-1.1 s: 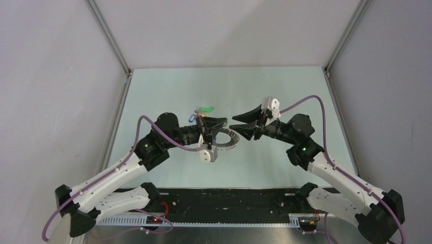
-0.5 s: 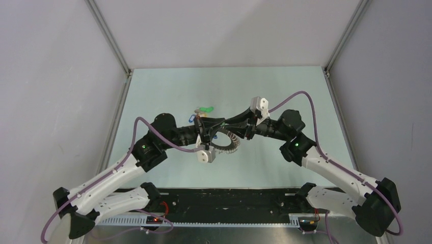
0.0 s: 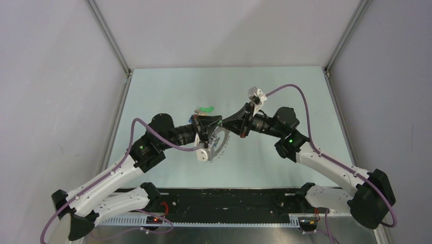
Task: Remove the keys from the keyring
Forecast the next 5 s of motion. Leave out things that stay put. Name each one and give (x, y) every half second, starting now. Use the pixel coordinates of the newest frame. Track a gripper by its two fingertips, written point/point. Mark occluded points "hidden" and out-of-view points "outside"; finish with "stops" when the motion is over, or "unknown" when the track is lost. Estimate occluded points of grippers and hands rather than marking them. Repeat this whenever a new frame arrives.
large toothed metal keyring disc: (218, 143) (217, 138) (224, 140) (228, 142) (229, 143) (229, 142) (229, 142) (229, 141) (228, 141) (228, 138) (240, 128)
key with blue tag: hidden hidden (217, 139) (217, 140) (217, 139) hidden hidden hidden hidden (222, 128) (236, 119)
robot's left gripper: (223, 119)/(223, 119) (222, 116)/(222, 116) (226, 121)/(226, 121) (228, 124)/(228, 124) (228, 123)/(228, 123) (230, 125)/(230, 125) (230, 125)/(230, 125) (230, 125)/(230, 125) (229, 121)/(229, 121) (227, 118)/(227, 118) (224, 110)/(224, 110)
robot's right gripper: (218, 123)/(218, 123) (217, 119)/(217, 119) (225, 112)/(227, 115) (238, 112)/(241, 107) (234, 128)/(236, 118) (232, 133)/(231, 121) (229, 137)/(228, 125) (225, 134)/(224, 129) (225, 130)/(225, 130) (226, 121)/(226, 121) (250, 110)/(250, 110)

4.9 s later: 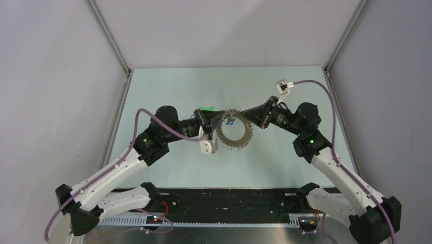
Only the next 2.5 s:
large toothed metal keyring disc: (234, 129) (266, 120) (260, 115) (252, 110) (253, 112) (254, 114)
key with blue tag: (230, 121) (265, 112) (259, 107) (252, 103) (253, 105) (254, 106)
key with green tag: (223, 117) hidden hidden (209, 118) stops
robot's left gripper: (225, 114)/(225, 114) (217, 100)/(217, 100) (206, 112)/(208, 111) (195, 105)/(209, 99) (183, 101)/(198, 98) (157, 91)/(178, 91)
robot's right gripper: (241, 112)/(241, 112) (273, 107)/(273, 107) (268, 101)/(268, 101) (258, 94)/(265, 100) (274, 85)/(286, 92) (292, 87)/(311, 87)

